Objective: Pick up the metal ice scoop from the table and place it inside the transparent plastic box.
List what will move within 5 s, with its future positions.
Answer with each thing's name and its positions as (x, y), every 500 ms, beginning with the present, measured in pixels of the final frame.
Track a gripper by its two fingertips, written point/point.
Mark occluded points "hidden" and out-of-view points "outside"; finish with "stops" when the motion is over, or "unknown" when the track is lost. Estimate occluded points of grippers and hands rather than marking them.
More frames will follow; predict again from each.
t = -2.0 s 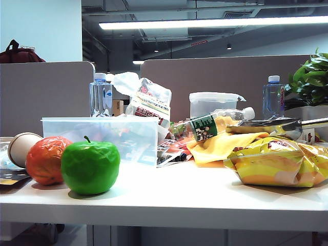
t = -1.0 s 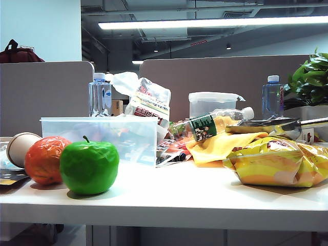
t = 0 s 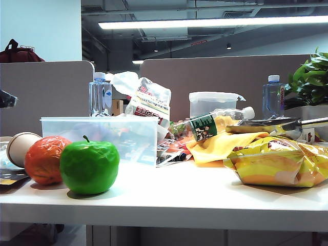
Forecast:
metal ice scoop: (282, 128) (282, 128) (282, 128) (282, 128) (282, 128) (282, 128) (278, 115) (279, 112) (266, 101) (210, 87) (124, 78)
plastic bottle with green label: (210, 126) (210, 126) (210, 126) (210, 126) (210, 126) (210, 126) (196, 59) (171, 83) (175, 99) (192, 110) (194, 109)
white tissue pack: (147, 109) (147, 109) (147, 109) (147, 109) (147, 109) (147, 109) (146, 107) (151, 117) (153, 119) (163, 119) (163, 119)
right gripper: outside outside outside (323, 128)/(327, 120) outside outside (325, 111)/(327, 105) (326, 106)/(327, 100) (315, 95)/(317, 89) (257, 82)/(259, 75) (163, 47)/(158, 41)

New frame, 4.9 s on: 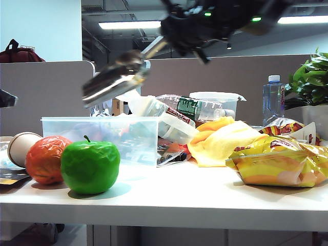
metal ice scoop: (127, 73) (103, 111) (108, 114) (101, 139) (100, 145) stops
right gripper: (167, 43)/(161, 36) (135, 82)/(128, 76) (149, 77)/(142, 68) (157, 60)/(146, 55) (174, 50)/(166, 48) (247, 19)/(240, 16) outside outside outside outside outside

